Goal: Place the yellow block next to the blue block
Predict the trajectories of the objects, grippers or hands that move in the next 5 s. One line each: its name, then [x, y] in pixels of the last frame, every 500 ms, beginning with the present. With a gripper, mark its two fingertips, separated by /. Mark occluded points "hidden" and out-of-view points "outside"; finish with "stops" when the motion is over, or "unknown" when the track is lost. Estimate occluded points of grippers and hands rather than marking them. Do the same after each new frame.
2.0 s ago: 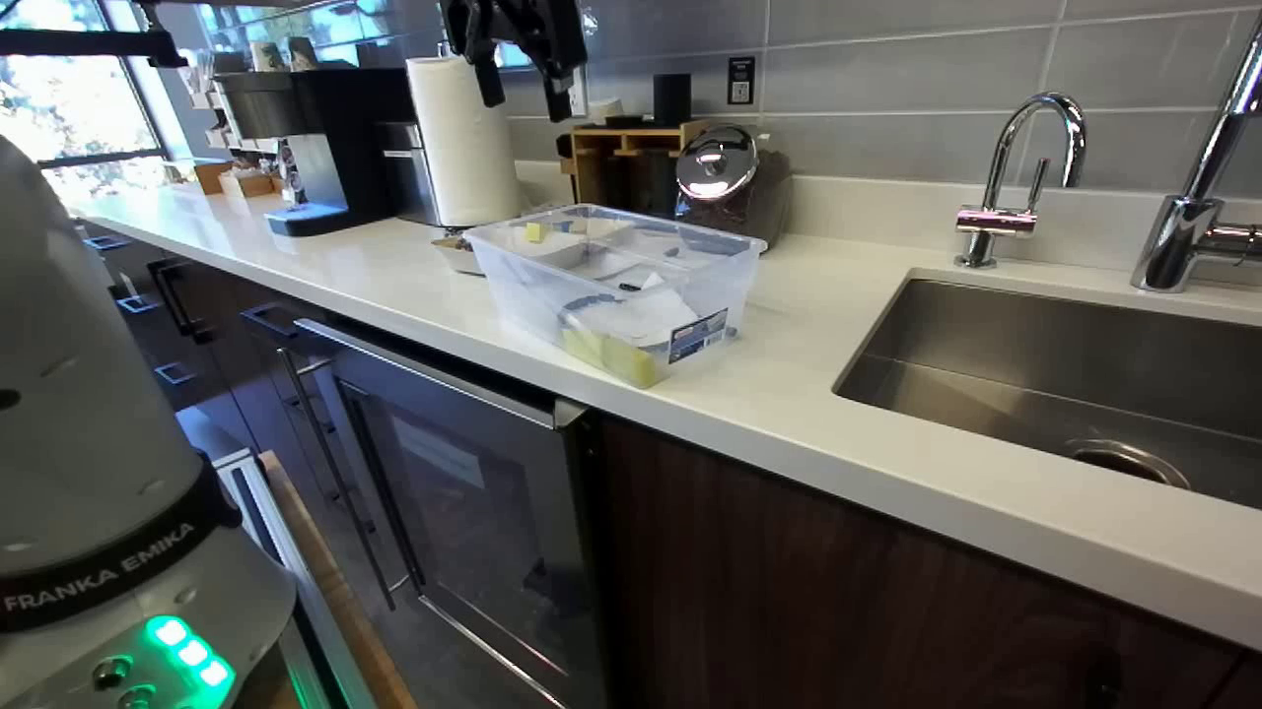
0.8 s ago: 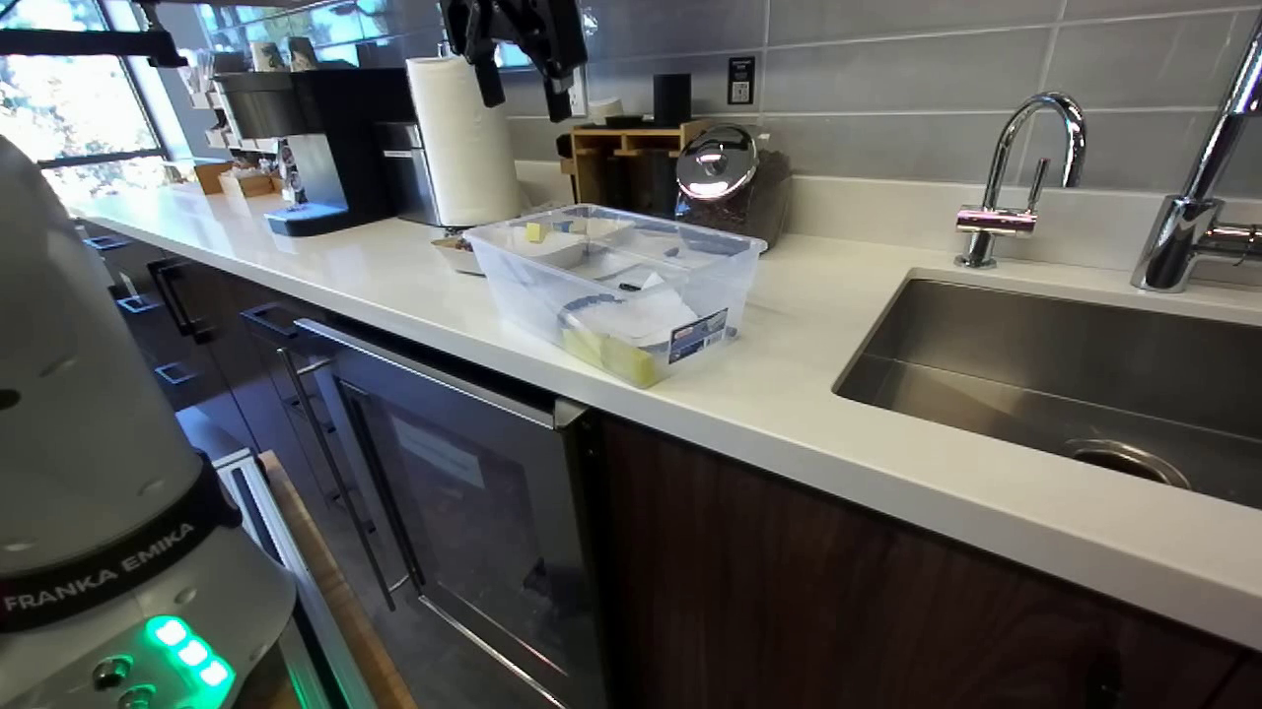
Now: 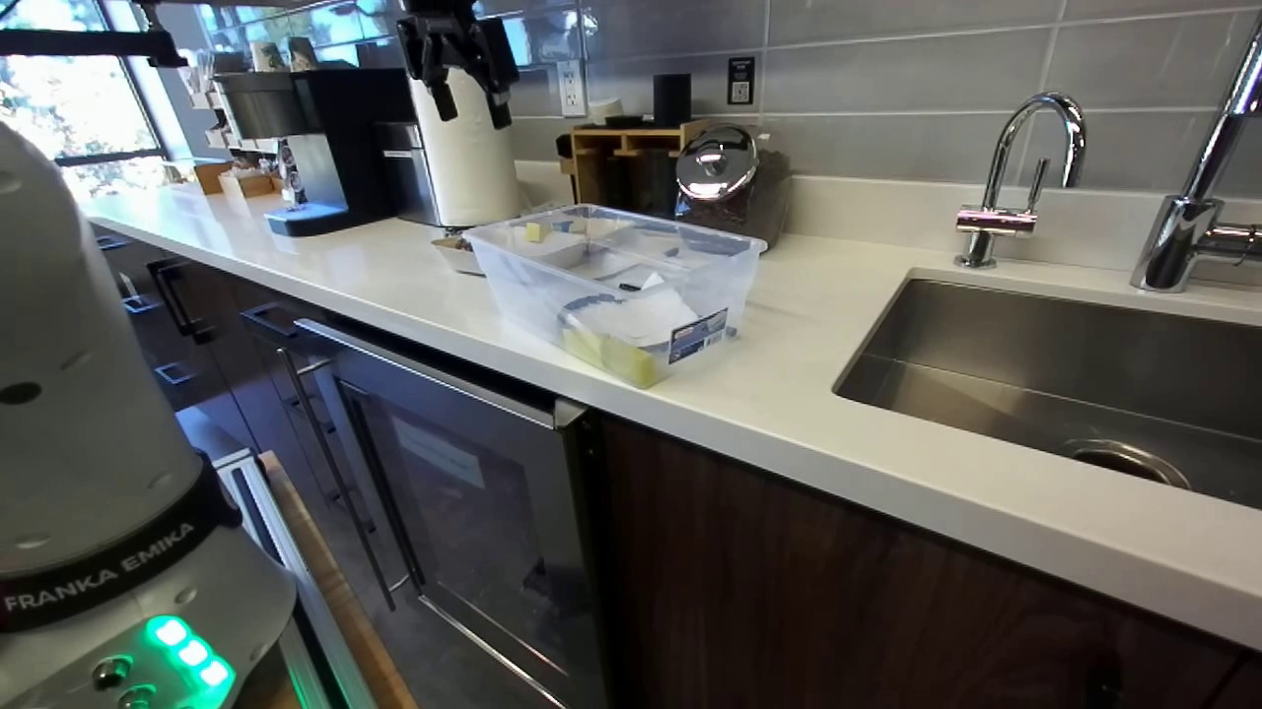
gripper: [504, 127]/[454, 121] [513, 129]/[469, 124] [530, 158]/[489, 159] [533, 157]/[493, 157] [540, 174]/[498, 172] [558, 198]/[517, 194] [565, 213]/[524, 207] [557, 224]/[524, 219] stops

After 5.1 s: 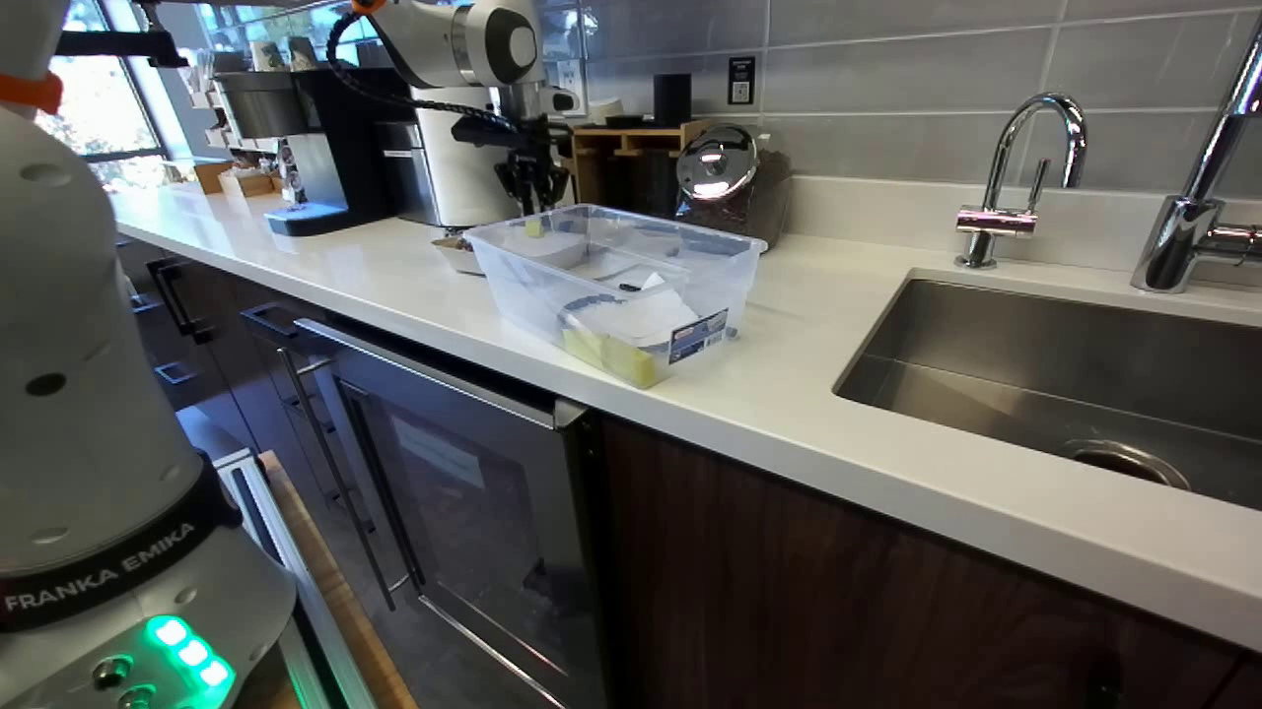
small yellow block: [534, 225] [546, 211] [558, 199] [562, 220] stops
gripper: [548, 223]/[533, 221] [551, 204]/[537, 201] [571, 197]/[558, 194] [570, 217]/[558, 212] [565, 219]/[545, 212] [549, 197]/[515, 189] [540, 187]/[500, 185] [539, 176]/[486, 173] [509, 125]/[450, 123] [482, 65]/[423, 67] [487, 76]/[428, 78]

